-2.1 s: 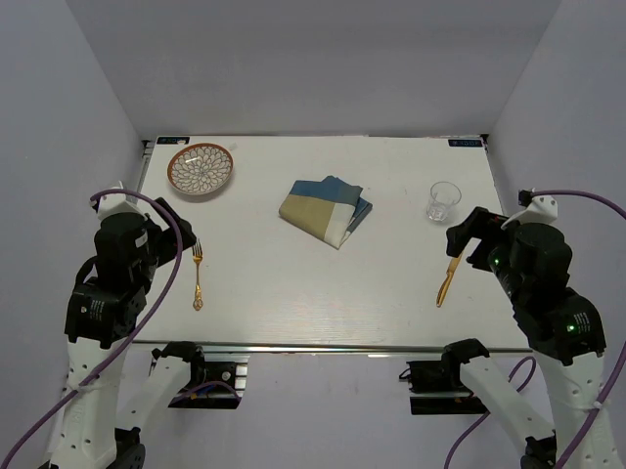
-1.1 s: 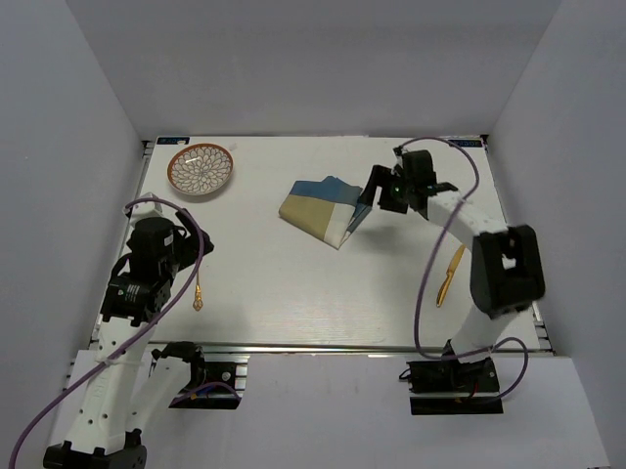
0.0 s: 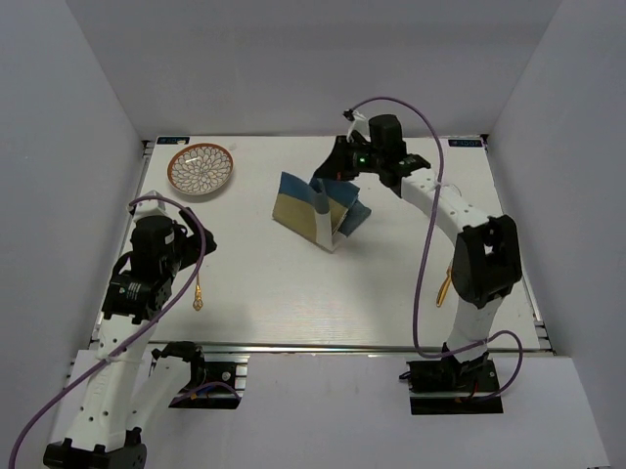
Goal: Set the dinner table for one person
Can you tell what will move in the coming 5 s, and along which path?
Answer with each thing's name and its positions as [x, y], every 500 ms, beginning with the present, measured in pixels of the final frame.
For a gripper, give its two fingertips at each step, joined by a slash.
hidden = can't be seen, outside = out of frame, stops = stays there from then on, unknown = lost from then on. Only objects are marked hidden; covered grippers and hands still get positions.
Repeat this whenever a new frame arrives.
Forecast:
blue, tan and white cloth placemat: [319, 209] [320, 211] [322, 212] [322, 212] [312, 211] [292, 221] [275, 256] [275, 256] [276, 256] [281, 257] [287, 260]
robot's left gripper: [178, 249]/[209, 233] [173, 249]/[203, 232] [173, 249]/[204, 232] [175, 249]/[206, 232] [176, 249]/[207, 232] [171, 250]/[201, 232] [167, 253]/[197, 234] [167, 258]/[196, 237] [166, 257]/[196, 237] [170, 256]/[200, 237] [211, 279]/[236, 261]
robot's right gripper: [315, 174]/[315, 174] [275, 280]/[287, 274] [329, 193]/[352, 196] [335, 190]/[356, 194] [331, 194]/[331, 194] [259, 271]/[267, 259] [281, 278]/[301, 265] [273, 304]/[296, 307] [272, 303]/[281, 307] [298, 302]/[298, 302] [321, 275]/[341, 282]

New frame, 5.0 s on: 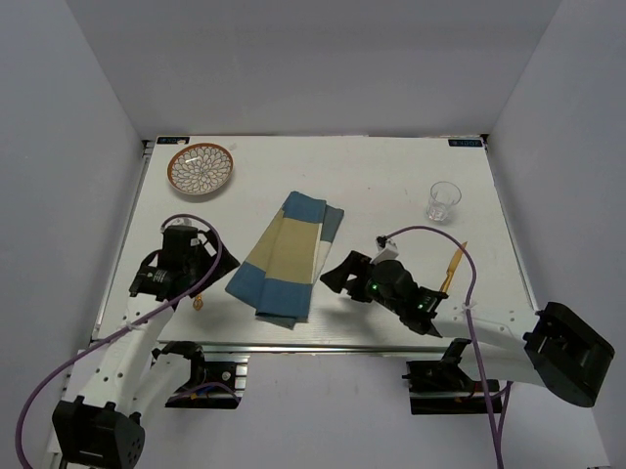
blue, tan and white cloth placemat: [288, 260] [288, 260] [288, 260] [288, 258] [294, 260] [298, 262] [300, 256] [291, 203] [315, 195] [323, 130] [328, 202]
robot's left gripper: [211, 280]/[237, 262] [204, 273]/[230, 254] [200, 270]/[227, 252] [218, 305]/[240, 283] [222, 303]/[236, 282] [228, 296]/[239, 280] [240, 284]/[240, 284] [216, 159]/[216, 159] [214, 125]/[214, 125] [224, 84]/[224, 84] [225, 250]/[242, 229]
robot's right gripper: [321, 277]/[342, 283] [300, 302]/[316, 305] [301, 308]/[301, 308] [314, 282]/[314, 282] [329, 282]/[329, 282] [334, 287]/[334, 287] [337, 289]/[337, 289] [387, 196]/[387, 196] [406, 148]/[406, 148] [419, 106]/[419, 106] [391, 234]/[414, 242]

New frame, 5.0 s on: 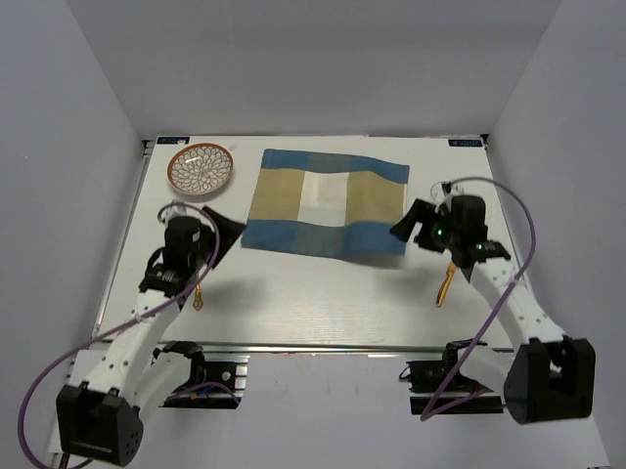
patterned plate with brown rim: [201, 169] [201, 169] [201, 169] [201, 169] [201, 169] [201, 169] [201, 169] [201, 169] [201, 169] [202, 167] [216, 153]
robot's left gripper: [227, 243]/[243, 223] [245, 193]/[266, 173] [277, 221]/[300, 206] [265, 240]/[287, 222] [259, 233]/[282, 218] [255, 233]/[279, 218] [250, 232]/[275, 217] [214, 208]/[234, 184] [189, 215]/[198, 188] [195, 202]/[202, 182] [200, 183]/[200, 183]
robot's right gripper: [392, 229]/[414, 236] [363, 215]/[388, 222] [369, 238]/[395, 246] [370, 227]/[396, 233] [368, 230]/[394, 237] [366, 231]/[392, 238] [366, 235]/[393, 242] [345, 218]/[368, 218] [372, 285]/[376, 261] [380, 311]/[381, 286] [379, 307]/[383, 285]

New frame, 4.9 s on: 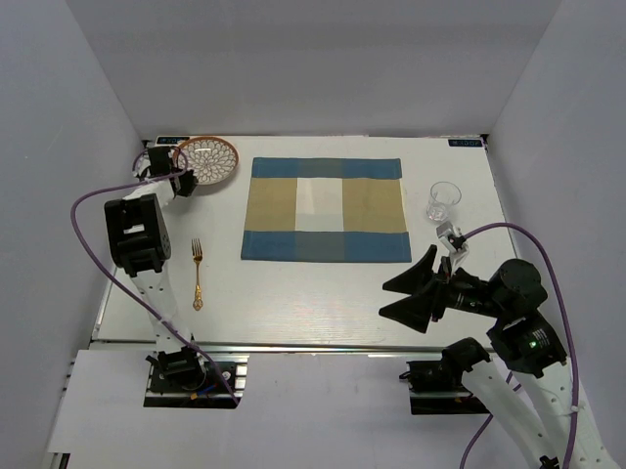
patterned plate with brown rim: [205, 160] [250, 130] [322, 179] [325, 196] [328, 203] stops
clear drinking glass: [442, 201] [442, 201] [442, 201] [442, 201] [442, 201] [442, 201] [442, 201] [443, 202] [446, 204] [405, 161] [389, 164]
robot's left gripper: [196, 181]/[196, 181] [235, 151]/[235, 151] [302, 192]/[302, 192] [300, 206]/[301, 206] [300, 216]/[312, 206] [273, 206]/[297, 189] [223, 246]/[254, 237] [213, 258]/[245, 251] stops
robot's right gripper: [378, 307]/[381, 285] [381, 302]/[388, 282] [386, 293]/[398, 283] [386, 294]/[399, 286] [383, 295]/[396, 289] [369, 277]/[391, 280] [386, 189]/[416, 195] [415, 180]/[442, 185] [439, 196]/[439, 196] [393, 157]/[393, 157] [371, 161]/[383, 160]

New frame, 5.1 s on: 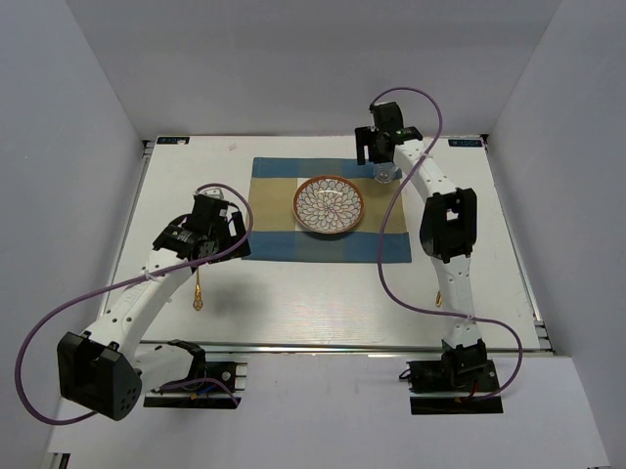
gold knife: [451, 275] [451, 275] [451, 275] [450, 273] [447, 268] [438, 265] [417, 242] [393, 209] [394, 218] stops
robot's left gripper: [212, 256]/[244, 250] [202, 254]/[235, 244] [201, 253]/[233, 244] [201, 253]/[233, 244] [200, 253]/[233, 244] [197, 253]/[230, 243] [191, 251]/[224, 239] [190, 251]/[223, 239] [190, 251]/[223, 239] [190, 252]/[223, 240] [178, 275]/[205, 257]
robot's right gripper: [363, 161]/[389, 158] [411, 176]/[441, 186] [425, 270]/[451, 286] [430, 278]/[449, 290] [435, 279]/[444, 283] [434, 279]/[436, 280] [407, 247]/[409, 247] [391, 222]/[393, 222] [394, 230]/[396, 230] [378, 226]/[404, 228] [367, 225]/[392, 227]

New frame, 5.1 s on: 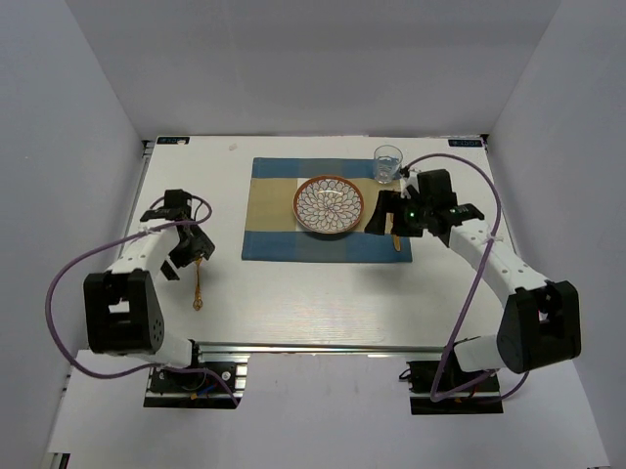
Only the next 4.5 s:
gold fork: [198, 275] [201, 267] [213, 212] [255, 199] [260, 207] [260, 212] [260, 217] stops
robot's left gripper: [179, 277]/[205, 259] [202, 281]/[204, 279] [219, 211]/[219, 211] [256, 207]/[256, 207] [261, 214]/[261, 214] [260, 220]/[260, 220] [259, 225]/[259, 225] [244, 227]/[272, 228] [222, 202]/[255, 199] [149, 235]/[187, 220]
robot's right gripper: [366, 228]/[391, 230] [363, 228]/[384, 227] [364, 236]/[385, 233] [369, 243]/[390, 240] [370, 247]/[392, 244] [370, 248]/[392, 245] [371, 250]/[392, 247] [371, 250]/[392, 247] [380, 247]/[404, 246] [443, 233]/[480, 238]

